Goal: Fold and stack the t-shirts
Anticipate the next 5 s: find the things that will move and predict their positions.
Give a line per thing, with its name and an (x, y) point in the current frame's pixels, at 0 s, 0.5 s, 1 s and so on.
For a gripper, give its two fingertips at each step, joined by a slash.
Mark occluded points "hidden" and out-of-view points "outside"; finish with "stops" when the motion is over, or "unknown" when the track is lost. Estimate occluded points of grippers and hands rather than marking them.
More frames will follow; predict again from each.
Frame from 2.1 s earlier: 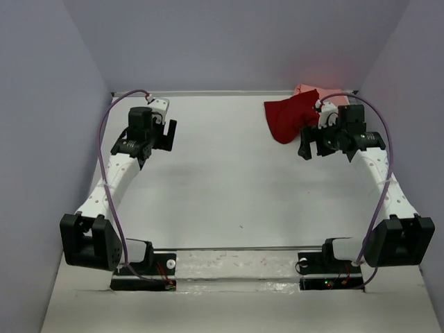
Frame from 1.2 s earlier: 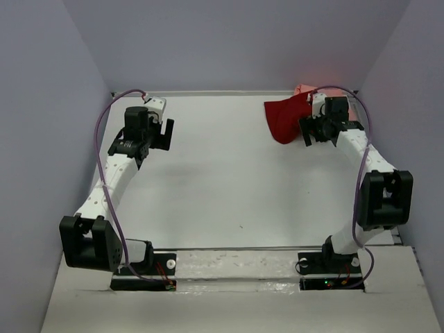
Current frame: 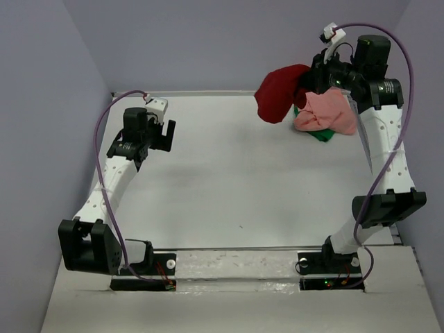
red t-shirt: (281, 92) (250, 159) (244, 184) (244, 184) (244, 184) (245, 182) (246, 179) stops
robot's left gripper: (146, 132)/(169, 139) (142, 129)/(166, 135) (143, 128)/(167, 135) (147, 130)/(171, 137) (168, 136)/(188, 145) (176, 138)/(195, 149) (175, 138)/(194, 148) (162, 132)/(183, 141) (157, 130)/(179, 138) stops
robot's right gripper: (296, 79)/(296, 78) (254, 137)/(256, 132) (271, 162)/(281, 147) (279, 183)/(288, 171) (266, 178)/(274, 168) (264, 167)/(264, 166) (260, 156)/(264, 151) (244, 151)/(247, 144) (257, 158)/(262, 150) (267, 177)/(275, 166) (263, 183)/(271, 173)

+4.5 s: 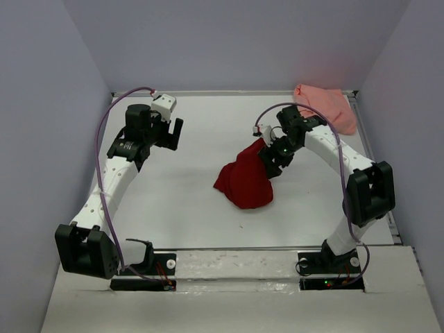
red t-shirt: (246, 179) (246, 179) (244, 176) (238, 169) (232, 163) (226, 162) (222, 173) (225, 177) (226, 176) (227, 173) (228, 170)
robot's left gripper: (157, 128)/(179, 136) (157, 128)/(179, 136) (157, 128)/(179, 136) (159, 128)/(180, 136) (160, 127)/(181, 135) (158, 126)/(179, 134) (157, 126)/(179, 134) (163, 133)/(185, 142) stops
robot's right gripper: (267, 178)/(274, 167) (262, 185)/(269, 175) (259, 177)/(259, 177) (257, 127)/(257, 127) (253, 124)/(253, 124) (223, 152)/(223, 152) (245, 156)/(256, 139) (257, 163)/(269, 148) (249, 154)/(260, 142) (257, 134)/(269, 121) (251, 133)/(263, 122)

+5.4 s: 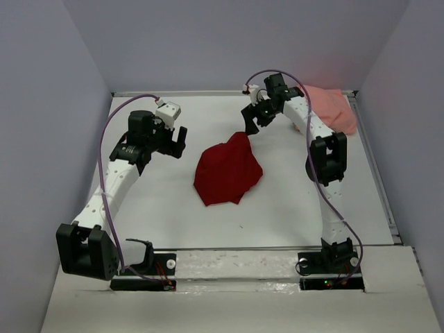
red t-shirt: (228, 170) (228, 170) (228, 170) (228, 170) (234, 156) (242, 141) (249, 131) (254, 129) (274, 126) (287, 133) (289, 135)
robot's left gripper: (164, 136)/(185, 145) (165, 138)/(186, 147) (165, 137)/(186, 147) (166, 138)/(186, 147) (166, 138)/(186, 147) (166, 137)/(186, 147) (166, 137)/(186, 147) (166, 137)/(186, 147) (166, 137)/(186, 146) (167, 137)/(187, 146) (180, 140)/(198, 151)
robot's right gripper: (245, 134)/(256, 125) (237, 142)/(247, 133) (233, 141)/(241, 134) (238, 142)/(239, 141) (240, 140)/(240, 140) (245, 103)/(245, 103) (248, 95)/(248, 95) (255, 85)/(255, 85) (292, 76)/(292, 76) (319, 109)/(319, 109) (305, 115)/(325, 104)

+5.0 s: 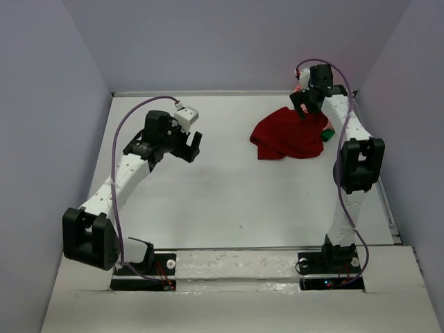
red t-shirt: (289, 135) (289, 135) (289, 135) (289, 135) (289, 135) (289, 135) (289, 135) (289, 135) (291, 133) (285, 136) (261, 139)
robot's left gripper: (180, 140)/(198, 151) (229, 131)/(241, 142) (252, 144)/(262, 152) (264, 152)/(273, 159) (259, 150)/(269, 158) (256, 151)/(266, 157) (259, 154)/(268, 159) (265, 159)/(265, 159) (258, 147)/(258, 147) (238, 110)/(238, 110) (205, 98)/(205, 98)
robot's right gripper: (305, 115)/(325, 104) (296, 107)/(317, 98) (294, 123)/(315, 115) (302, 118)/(324, 110) (303, 117)/(326, 109) (303, 118)/(325, 110) (302, 119)/(325, 111) (302, 121)/(324, 112) (302, 123)/(324, 114) (302, 125)/(324, 116) (302, 126)/(324, 118)

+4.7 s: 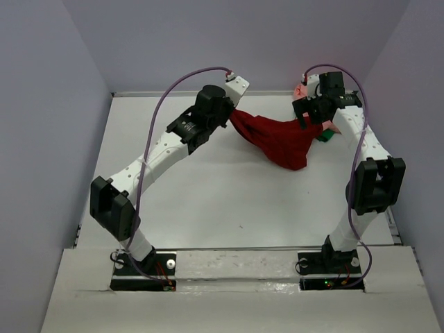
red t-shirt: (280, 137) (248, 141) (239, 144) (232, 146) (231, 145) (230, 145) (230, 145) (237, 140) (236, 144) (232, 149) (232, 149)
robot's left gripper: (225, 107)/(225, 107) (189, 91)/(189, 91) (169, 99)/(169, 99) (166, 99)/(166, 99) (166, 100)/(166, 100) (167, 102)/(167, 102) (167, 102)/(167, 102) (163, 100)/(163, 100) stops
robot's right gripper: (302, 125)/(324, 116) (301, 127)/(322, 119) (288, 141)/(305, 133) (275, 168)/(286, 161) (258, 180)/(267, 175) (260, 169)/(265, 166) (264, 167)/(264, 167) (271, 123)/(271, 123) (273, 134)/(282, 125) (271, 143)/(286, 129) (277, 175)/(289, 163)

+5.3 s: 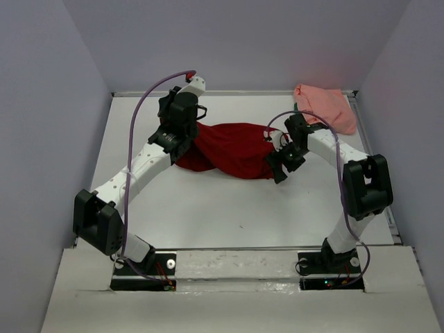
red t-shirt: (232, 149) (232, 149) (230, 147) (225, 143) (219, 142) (220, 145) (223, 146) (222, 135) (220, 124) (217, 105) (219, 132)
robot's left gripper: (161, 100)/(161, 100) (162, 101)/(162, 101) (162, 101)/(162, 101) (143, 93)/(143, 93) (126, 119)/(126, 119) (121, 123)/(121, 123) (119, 118)/(119, 118) (134, 124)/(134, 124) (142, 87)/(142, 87) (93, 65)/(93, 65) (101, 102)/(101, 102)
robot's right gripper: (275, 183)/(287, 172) (270, 181)/(281, 172) (277, 175)/(277, 175) (290, 124)/(290, 124) (312, 127)/(312, 127) (321, 119)/(321, 119) (332, 116)/(332, 116) (309, 112)/(309, 112) (294, 82)/(294, 82) (324, 63)/(324, 63) (339, 86)/(339, 86)

